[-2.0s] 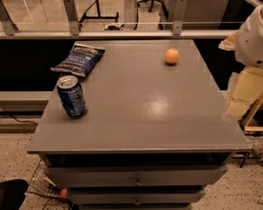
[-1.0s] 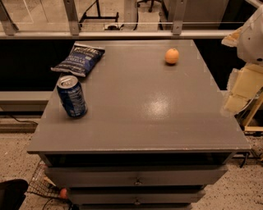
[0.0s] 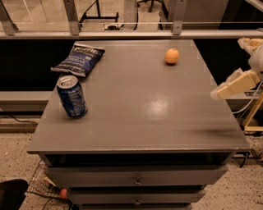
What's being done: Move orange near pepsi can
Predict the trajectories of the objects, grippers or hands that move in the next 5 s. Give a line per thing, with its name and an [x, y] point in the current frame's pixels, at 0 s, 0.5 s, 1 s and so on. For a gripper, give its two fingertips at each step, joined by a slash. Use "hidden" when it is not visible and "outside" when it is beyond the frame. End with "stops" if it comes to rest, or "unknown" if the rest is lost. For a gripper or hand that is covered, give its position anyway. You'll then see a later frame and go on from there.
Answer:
robot gripper: [212, 96]/[240, 41] [210, 76]/[249, 25] [210, 70]/[252, 20] [201, 65]/[241, 24] [192, 59]/[231, 28] [181, 61]/[216, 33] [171, 62]/[202, 39] [164, 62]/[192, 40] [160, 62]/[185, 42] [158, 65]/[179, 47] [158, 63]/[172, 51]

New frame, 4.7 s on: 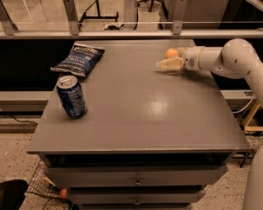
orange: [172, 56] [169, 57] [168, 57] [167, 57] [169, 52] [172, 45] [170, 42] [164, 46] [150, 57] [136, 69] [125, 82]
robot gripper: [157, 66]/[178, 49] [159, 62]/[169, 52] [159, 60]/[165, 53] [159, 60]/[164, 53] [161, 56]/[166, 49] [163, 49]/[168, 42] [161, 46]/[166, 39] [154, 51]/[160, 43] [140, 63]/[147, 54] [126, 74]/[133, 65] [115, 88]/[122, 77]

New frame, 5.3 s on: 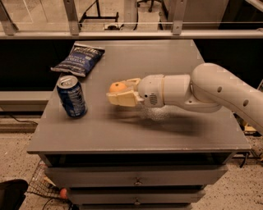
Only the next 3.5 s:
orange: [118, 91] [115, 94] [112, 97] [109, 100] [106, 104] [106, 104] [104, 106] [107, 105]
robot gripper: [108, 97]/[115, 85] [105, 99]/[113, 87] [102, 103]/[110, 90] [99, 106]/[106, 93] [96, 110]/[104, 97] [96, 111]/[103, 98] [93, 113]/[102, 99] [93, 124]/[106, 93]

